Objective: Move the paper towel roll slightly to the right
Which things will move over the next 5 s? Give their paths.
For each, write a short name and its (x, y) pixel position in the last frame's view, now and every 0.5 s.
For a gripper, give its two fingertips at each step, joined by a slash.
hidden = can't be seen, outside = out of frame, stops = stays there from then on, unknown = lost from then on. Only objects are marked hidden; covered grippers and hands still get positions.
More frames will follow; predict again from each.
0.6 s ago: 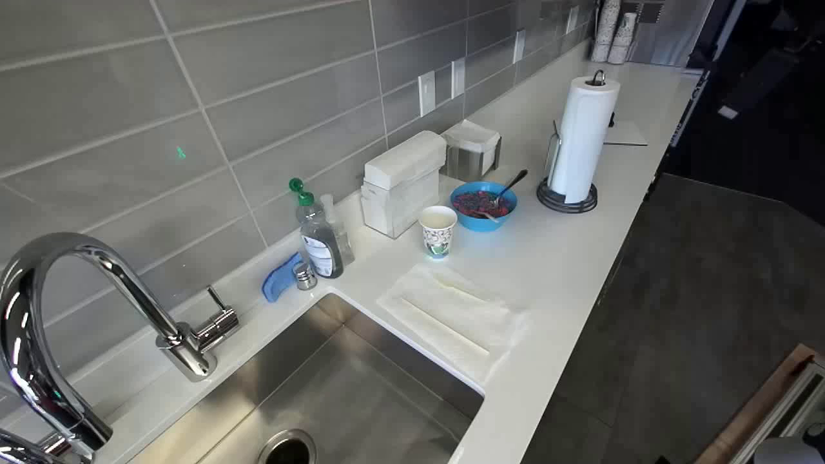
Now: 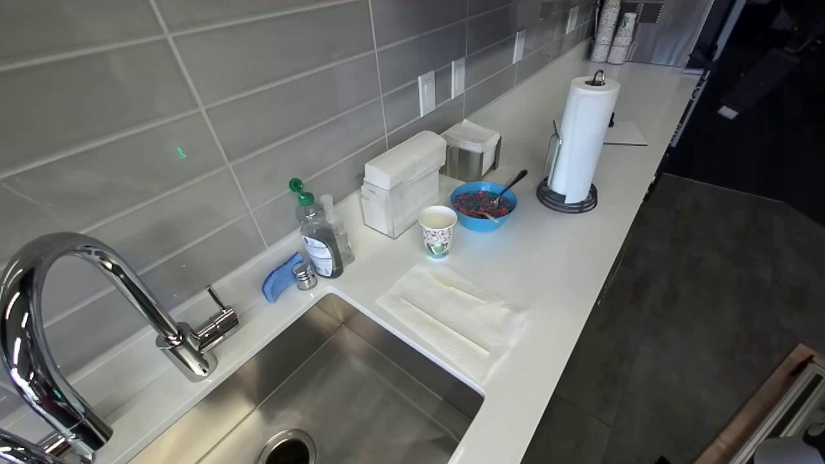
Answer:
gripper: (734, 103)/(708, 130) (719, 85)/(683, 108) (700, 76)/(650, 87) (657, 84)/(611, 84) (641, 81)/(596, 79) (637, 69)/(594, 67) (628, 63)/(589, 65) (614, 71)/(590, 73) (602, 74)/(595, 75) stops

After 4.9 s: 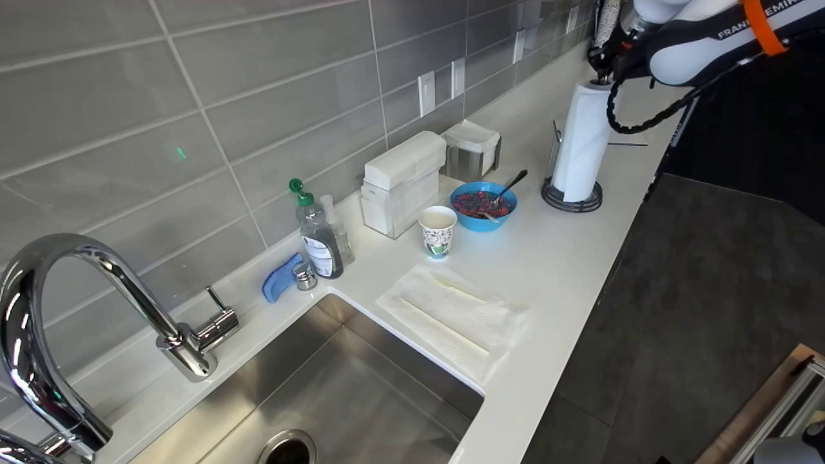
white paper towel roll on black holder: (581, 146) (577, 136) (572, 126) (565, 115) (558, 111) stops
gripper: (603, 74)/(599, 75) (603, 64)/(600, 65) (600, 51)/(597, 51) (585, 42)/(582, 42) (584, 41)/(580, 41) (578, 50)/(575, 50) (581, 52)/(578, 51) (583, 50)/(579, 49) (591, 40)/(569, 33) (593, 33)/(557, 30) (591, 42)/(555, 40)

